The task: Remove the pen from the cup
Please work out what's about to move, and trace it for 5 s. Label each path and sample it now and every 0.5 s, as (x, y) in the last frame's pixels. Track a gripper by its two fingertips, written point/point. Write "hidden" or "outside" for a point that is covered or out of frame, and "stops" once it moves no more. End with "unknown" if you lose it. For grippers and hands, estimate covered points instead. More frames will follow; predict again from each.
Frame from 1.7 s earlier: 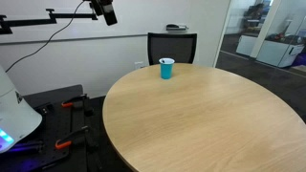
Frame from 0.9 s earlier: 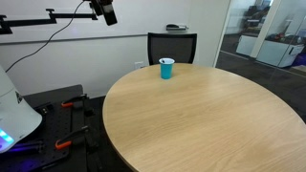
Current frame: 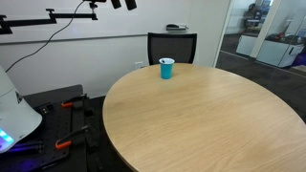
gripper: (133, 9)/(119, 8) (150, 19)/(134, 15) (158, 26)/(139, 19) (162, 27)/(141, 21) (163, 28)/(142, 22) (160, 23)/(140, 19) (165, 29)/(147, 29) (170, 34)/(153, 35) (170, 37)/(154, 38) (170, 37)/(154, 39) (170, 44)/(157, 47)

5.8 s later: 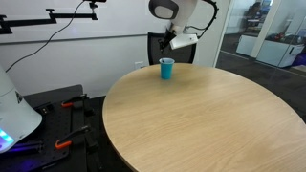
gripper: (170, 50)/(162, 52) (169, 55)/(163, 57) (169, 57)/(163, 58) (168, 60)/(164, 61) (168, 62)/(164, 63) (168, 63)/(165, 64) (168, 63)/(164, 63) (167, 62)/(163, 63) (164, 63)/(164, 63) (165, 63)/(164, 63) (165, 62)/(161, 63)

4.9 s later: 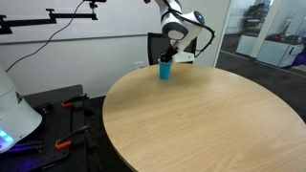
orange and black pen: (164, 68) (164, 65) (164, 61) (164, 57) (164, 45) (165, 37) (170, 53) (176, 69) (174, 85) (174, 97) (175, 100)
gripper: (166, 62)/(161, 63) (162, 61)/(161, 61) (163, 57)/(161, 58) (164, 48)/(162, 48) (163, 34)/(161, 34) (164, 25)/(162, 25) (174, 35)/(171, 35) (178, 57)/(175, 57) (175, 79)/(173, 78) (178, 90)/(174, 89) (185, 87)/(172, 84)

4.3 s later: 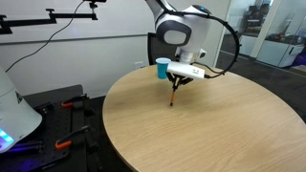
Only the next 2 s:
gripper: (176, 88)/(174, 87) (182, 91)/(172, 88) (190, 76)/(172, 73) (187, 64)/(168, 62) (186, 63)/(167, 62)

